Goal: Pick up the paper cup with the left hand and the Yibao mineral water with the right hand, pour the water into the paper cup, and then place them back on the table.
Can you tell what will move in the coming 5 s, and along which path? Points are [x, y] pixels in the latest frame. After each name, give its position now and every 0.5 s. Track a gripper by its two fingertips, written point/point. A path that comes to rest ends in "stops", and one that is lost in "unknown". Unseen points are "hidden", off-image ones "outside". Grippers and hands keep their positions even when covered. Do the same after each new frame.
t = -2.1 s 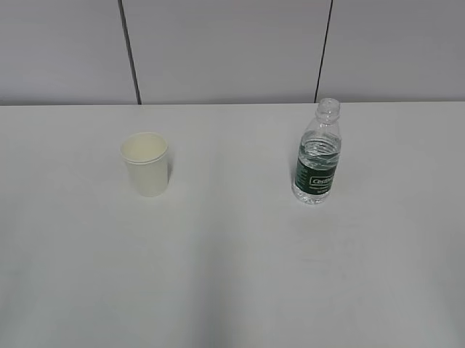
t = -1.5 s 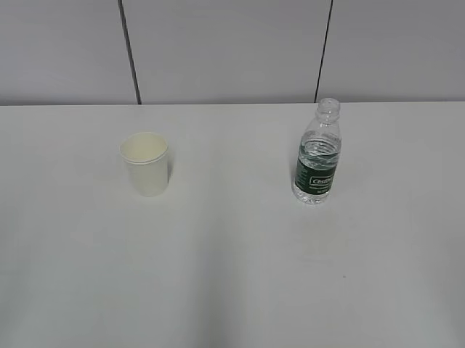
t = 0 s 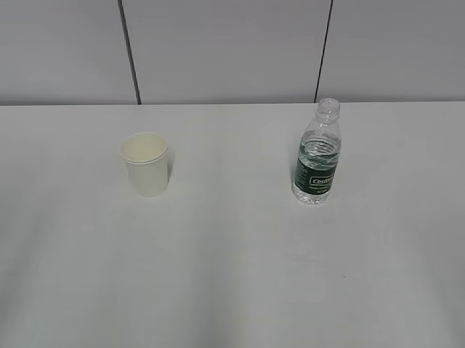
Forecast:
robot's left gripper: outside outside outside outside outside/[28, 129] [36, 151]/[66, 156] [80, 192]/[106, 200] [86, 203]/[111, 212] [100, 190]/[135, 202] [120, 172]/[153, 184] [130, 168]/[160, 179]
robot's right gripper: outside outside outside outside [435, 112]/outside [420, 112]/[461, 107] [407, 108]/[447, 98] [392, 121]/[430, 114] [373, 123]/[409, 114] [367, 131]/[401, 123] [364, 136]/[397, 128]

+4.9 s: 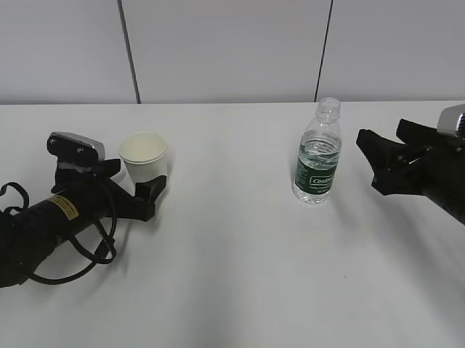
white paper cup: [145, 165] [145, 165] [145, 164] [144, 163] [143, 163] [142, 162] [142, 162] [142, 162] [145, 164] [157, 170] [172, 177]
robot's left gripper: [129, 169]/[159, 180] [133, 161]/[162, 171] [134, 162]/[163, 173] [136, 163]/[159, 171] [136, 163]/[158, 171] [136, 163]/[158, 171] [136, 163]/[158, 171] [136, 163]/[158, 171] [137, 163]/[159, 171] [151, 168]/[171, 179] [163, 175]/[182, 186]
robot's right gripper: [364, 137]/[397, 128] [364, 136]/[397, 127] [359, 149]/[392, 142] [349, 159]/[380, 150] [340, 167]/[378, 155] [325, 165]/[361, 155] [309, 166]/[341, 156] [299, 163]/[329, 153] [303, 163]/[325, 155] stops

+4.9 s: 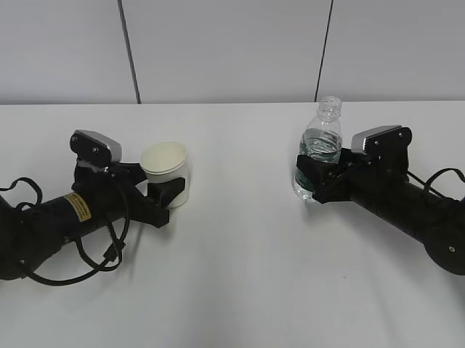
white paper cup: [166, 175] [193, 185] [202, 177] [211, 171] [221, 168] [232, 165] [234, 164] [235, 165] [235, 168] [235, 171] [239, 174]
clear water bottle with green label: [319, 152] [319, 152] [313, 140] [307, 129] [298, 116] [289, 104] stops
robot's left gripper: [160, 173]/[179, 184] [188, 183]/[206, 196] [200, 170]/[218, 184] [201, 171]/[219, 185] [204, 174]/[222, 188] [227, 163]/[244, 178] [230, 161]/[247, 177] [230, 161]/[247, 177] [230, 164]/[247, 180] [230, 168]/[246, 184] [237, 174]/[254, 190]
robot's right gripper: [305, 162]/[328, 154] [304, 163]/[326, 154] [302, 159]/[325, 149] [292, 137]/[313, 122] [285, 120]/[303, 100] [279, 118]/[295, 95] [281, 118]/[295, 93] [280, 120]/[293, 93] [278, 118]/[289, 89] [279, 115]/[288, 84] [282, 118]/[289, 86]

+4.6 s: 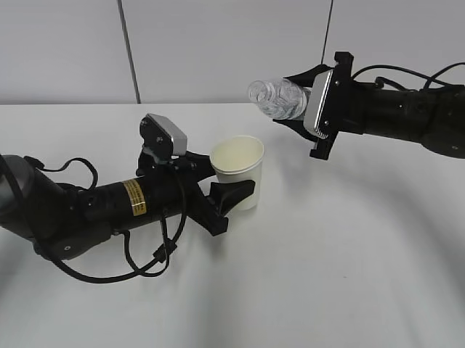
white paper cup: [238, 173] [240, 174] [242, 176] [244, 176] [245, 174] [245, 173] [250, 176] [252, 177] stops
clear water bottle with green label: [288, 100] [289, 102] [289, 105] [290, 107] stops
robot's left gripper: [231, 170]/[248, 185] [237, 174]/[254, 191] [237, 174]/[254, 190] [237, 174]/[254, 190] [238, 169]/[255, 186] [238, 170]/[255, 186] [244, 173]/[260, 190] stops
robot's right gripper: [280, 115]/[288, 84] [283, 119]/[289, 87] [284, 119]/[289, 87] [285, 119]/[288, 87] stops

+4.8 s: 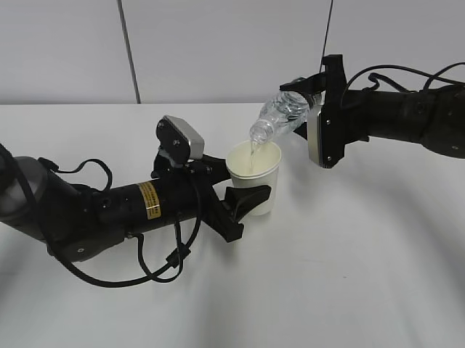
clear water bottle with green label: [288, 109] [287, 109] [287, 109] [287, 109] [287, 109] [286, 109] [286, 109] [286, 109] [288, 106] [290, 102] [292, 99]

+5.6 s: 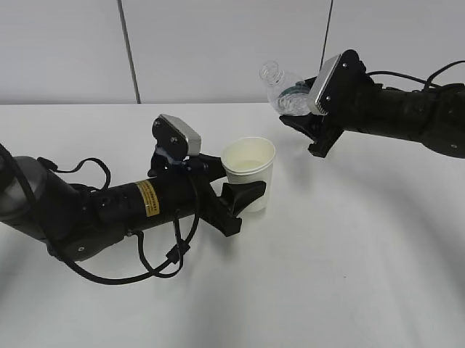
white paper cup: [248, 174] [223, 161] [192, 149] [155, 139] [133, 139] [119, 141] [117, 144] [114, 144] stops
clear water bottle with green label: [292, 97] [291, 96] [299, 98] [307, 94] [307, 100] [308, 103] [311, 105] [311, 113] [311, 117] stops
robot's left gripper: [242, 171]/[259, 187] [216, 159]/[234, 172] [188, 148]/[205, 159] [151, 138]/[169, 146] [126, 138]/[145, 146] [113, 139]/[134, 146] [113, 142]/[133, 149] [108, 141]/[129, 147] [108, 145]/[128, 151] stops
robot's right gripper: [286, 116]/[299, 89] [286, 115]/[302, 92] [288, 114]/[307, 96] [295, 107]/[316, 95] [293, 118]/[315, 109] [295, 114]/[316, 106] [299, 113]/[321, 107] [298, 125]/[320, 120] stops

